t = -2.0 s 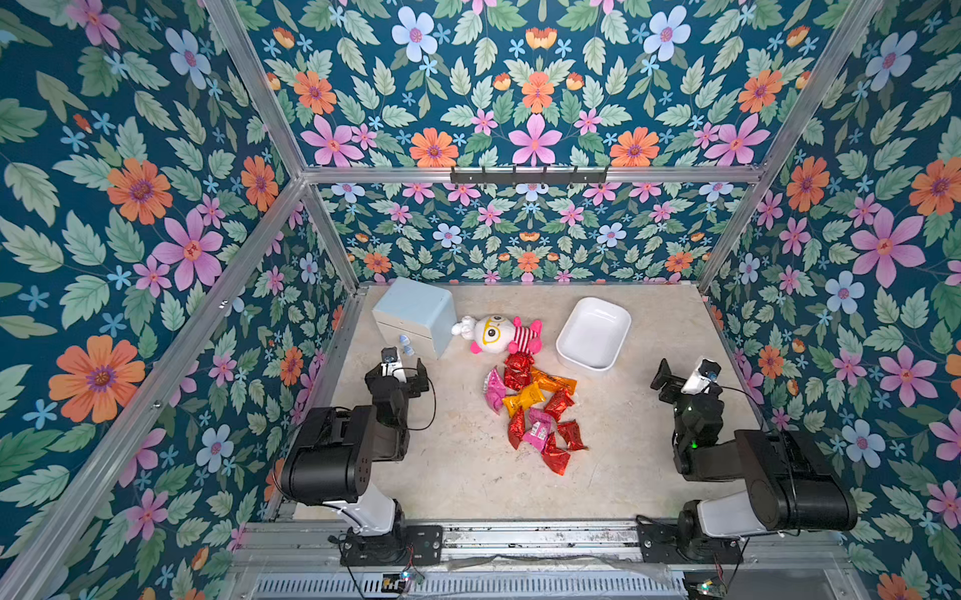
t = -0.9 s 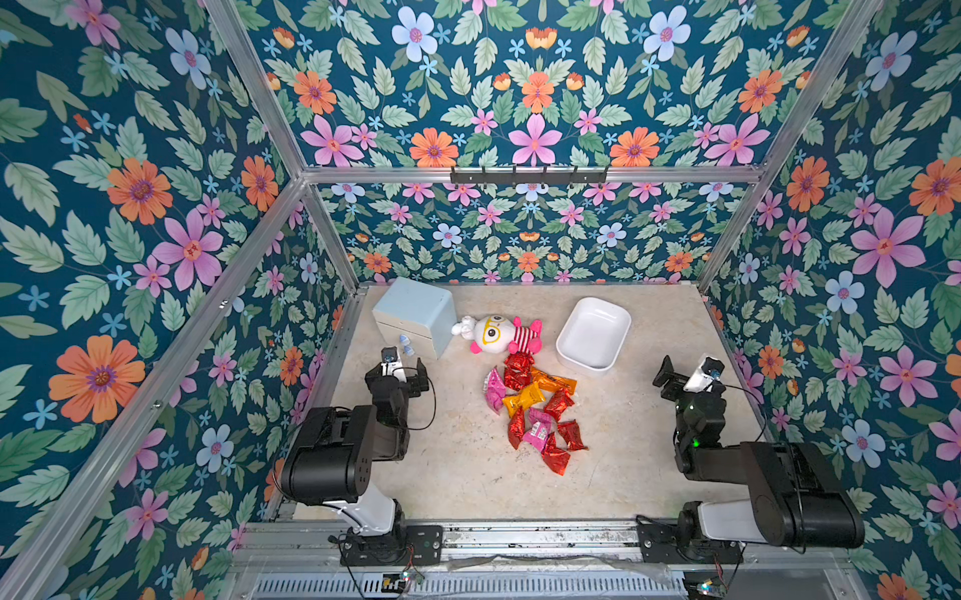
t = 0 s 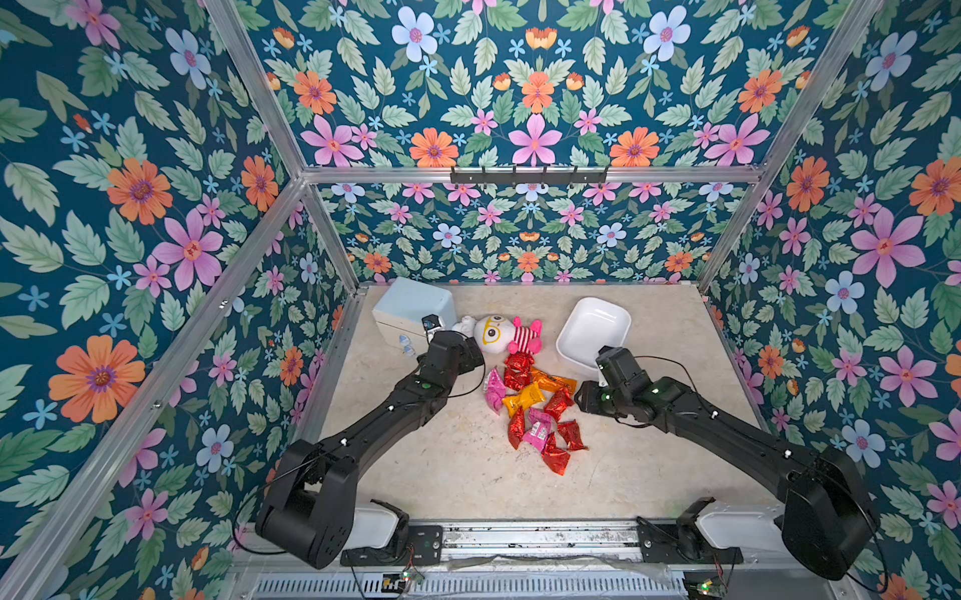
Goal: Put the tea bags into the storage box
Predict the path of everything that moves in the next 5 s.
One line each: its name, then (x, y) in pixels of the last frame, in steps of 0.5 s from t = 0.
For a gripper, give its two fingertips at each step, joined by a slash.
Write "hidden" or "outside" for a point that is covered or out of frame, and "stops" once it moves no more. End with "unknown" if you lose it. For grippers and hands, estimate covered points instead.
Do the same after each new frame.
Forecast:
red tea bag: (572, 435) (572, 435) (575, 438) (580, 375) (584, 333) (594, 350) hidden hidden hidden hidden hidden
red tea bag: (557, 403) (557, 403) (557, 403) (557, 403) (557, 403) (557, 403) (557, 403) (556, 404) (553, 405) (550, 398) (551, 363)
red tea bag: (517, 429) (517, 429) (517, 429) (517, 429) (517, 429) (517, 429) (517, 429) (516, 429) (514, 429) (499, 432) (497, 429)
left gripper: (459, 346)/(480, 355) (475, 343)/(494, 355) (471, 348)/(491, 360) (478, 340)/(496, 352) (478, 341)/(496, 353) (478, 343)/(497, 355) (478, 342)/(497, 354) (477, 343)/(496, 355) (475, 348)/(493, 360) stops
right gripper: (577, 394)/(587, 408) (562, 426)/(571, 441) (568, 432)/(574, 441) (572, 369)/(580, 376) (574, 327)/(583, 332) (581, 345)/(595, 350) (576, 355)/(588, 365) (568, 374)/(577, 389) (556, 389)/(568, 408) (558, 389)/(563, 401) (561, 357)/(564, 365)

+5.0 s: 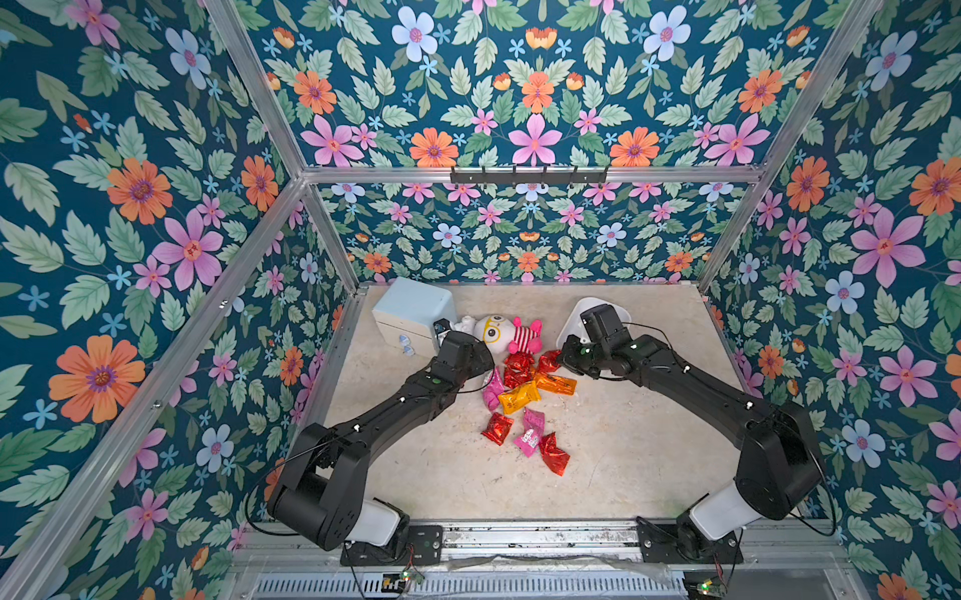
red tea bag: (551, 360) (577, 337) (578, 342) stops
yellow tea bag: (520, 397) (520, 397) (520, 397) (520, 398) (520, 399) (523, 403) (526, 407) (528, 409) (536, 415) (537, 431) (535, 433)
pink tea bag with white print: (530, 432) (530, 432) (530, 432) (530, 432) (530, 432) (528, 438) (526, 442) (526, 442) (524, 445) (520, 453) (520, 456)
left gripper: (471, 349)/(491, 361) (476, 345)/(494, 357) (476, 345)/(494, 357) (478, 344)/(496, 356) (481, 338)/(500, 351) (478, 340)/(496, 354) (479, 346)/(498, 361) (475, 353)/(493, 368) (455, 355)/(470, 370) stops
right gripper: (562, 354)/(565, 361) (580, 329)/(586, 337) (577, 334)/(589, 340) (572, 340)/(589, 348) (539, 362)/(551, 374) (525, 381)/(532, 394) (521, 387)/(530, 401) (508, 394)/(520, 407) (508, 400)/(520, 416) (517, 402)/(529, 420) (518, 403)/(530, 421)

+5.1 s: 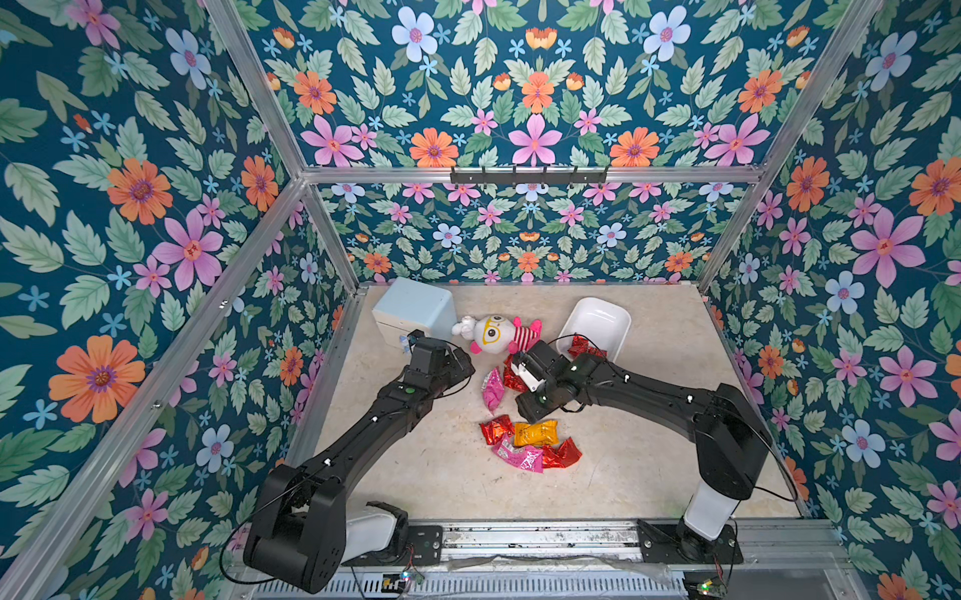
yellow tea bag: (535, 433) (535, 433) (533, 435) (535, 405) (554, 363) (577, 340) (577, 339) hidden (577, 336) stops
red tea bag: (562, 456) (562, 456) (562, 456) (562, 456) (562, 456) (562, 456) (562, 456) (562, 456) (561, 457) (561, 445) (566, 408)
left gripper: (458, 354)/(473, 369) (456, 355)/(471, 371) (455, 358)/(470, 374) (457, 357)/(472, 372) (465, 358)/(481, 374) (474, 364)/(489, 380) (473, 365)/(487, 382) (474, 364)/(488, 380) (475, 366)/(488, 382) stops
right gripper: (518, 403)/(530, 421) (521, 424)/(538, 441) (521, 426)/(538, 441) (531, 401)/(541, 411) (551, 358)/(560, 366) (572, 330)/(580, 337) (567, 333)/(580, 345) (555, 380)/(563, 397) (556, 432)/(566, 446) (560, 436)/(571, 445) (571, 401)/(577, 410)

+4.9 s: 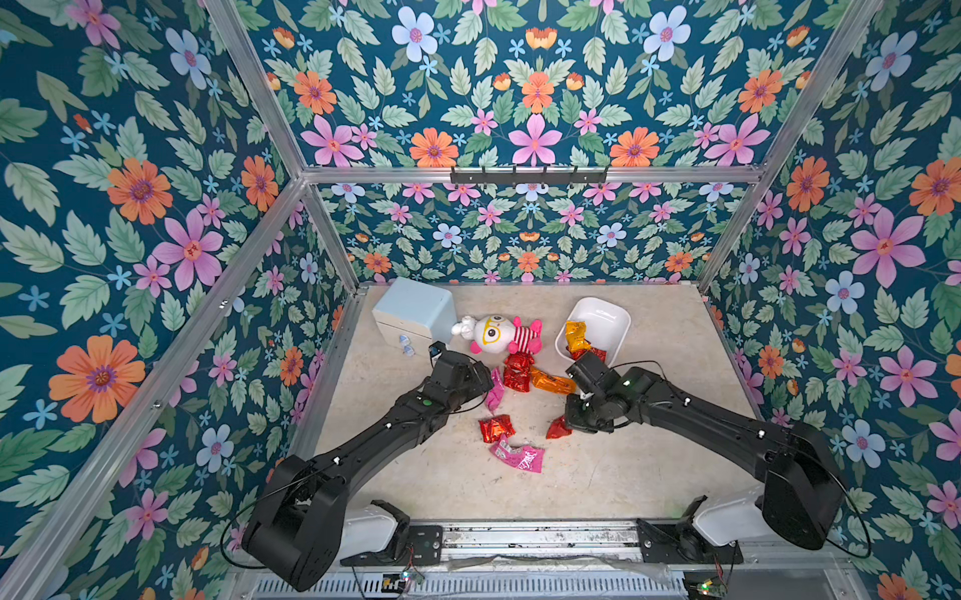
red tea bag: (562, 426) (582, 338) (583, 316) (585, 326) (583, 327) hidden hidden (584, 327) hidden (584, 327) (585, 327)
orange tea bag: (554, 384) (554, 384) (554, 384) (554, 384) (554, 384) (554, 384) (554, 384) (552, 388) (553, 385) (590, 336) (603, 326)
left gripper: (479, 367)/(493, 384) (487, 370)/(501, 386) (488, 370)/(502, 387) (489, 369)/(503, 387) (490, 367)/(503, 384) (479, 367)/(493, 384) (459, 375)/(473, 392) (458, 376)/(472, 393) (460, 372)/(474, 389) (469, 368)/(482, 385) (469, 369)/(483, 386)
right gripper: (568, 418)/(574, 427) (587, 333)/(593, 342) (587, 310)/(594, 318) (588, 315)/(602, 326) (578, 337)/(589, 353) (547, 358)/(555, 374) (539, 363)/(551, 377) (539, 372)/(551, 385) (548, 375)/(557, 386) (588, 327)/(595, 336) (604, 316)/(610, 326)

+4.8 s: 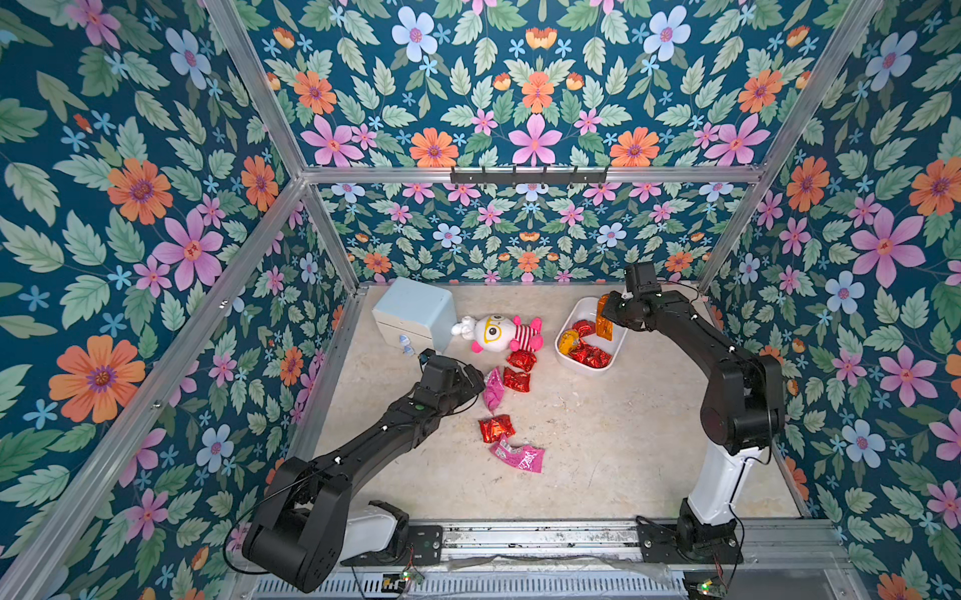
orange tea bag: (604, 316) (602, 344) (605, 348) (608, 346) (608, 348) (608, 348) (608, 348) hidden (608, 351) stops
pink tea bag with white print: (520, 456) (520, 456) (520, 456) (520, 456) (520, 456) (523, 453) (532, 432) (566, 372) (597, 336) (601, 334) hidden
right gripper: (604, 307)/(610, 316) (604, 333)/(612, 344) (572, 359)/(583, 373) (533, 385)/(547, 402) (511, 426)/(526, 442) (506, 444)/(520, 457) (518, 427)/(528, 437) (556, 362)/(564, 371) (589, 323)/(596, 332) (588, 315)/(597, 328) (563, 323)/(571, 338)

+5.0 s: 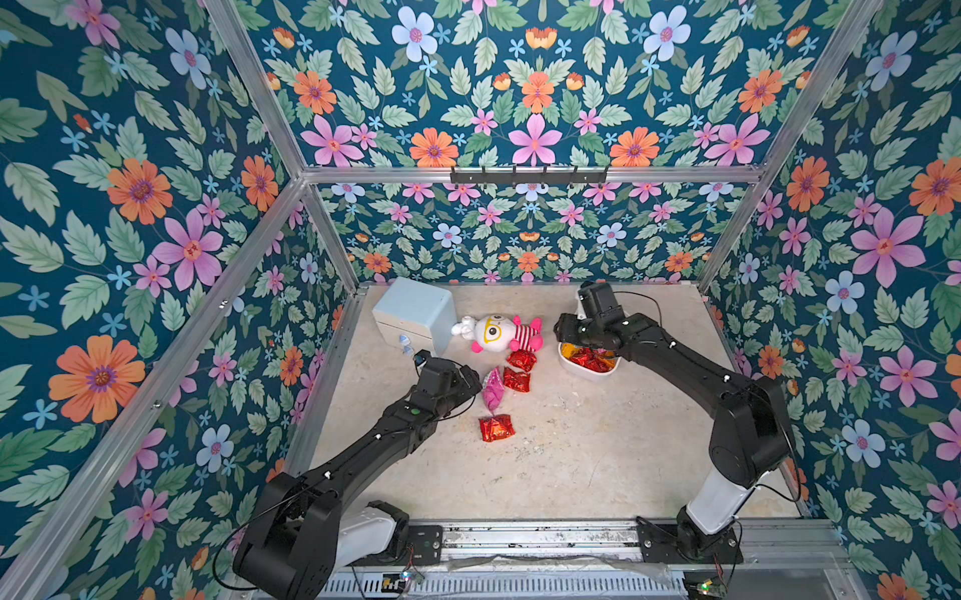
pink tea bag: (493, 390) (493, 390) (490, 389) (486, 377) (520, 339) (571, 324) (586, 322) (589, 316) stops
left gripper: (466, 369)/(480, 385) (454, 381)/(470, 396) (449, 386)/(465, 401) (453, 378)/(468, 394) (473, 365)/(488, 382) (486, 362)/(501, 379) (484, 367)/(499, 385) (478, 370)/(493, 387) (472, 373)/(487, 389) stops
right gripper: (557, 325)/(565, 340) (512, 346)/(521, 360) (491, 363)/(498, 373) (494, 358)/(499, 366) (531, 323)/(536, 332) (578, 307)/(584, 316) (588, 303)/(600, 312) (556, 325)/(567, 339) (531, 352)/(539, 368) (529, 371)/(539, 384) (530, 365)/(536, 374)

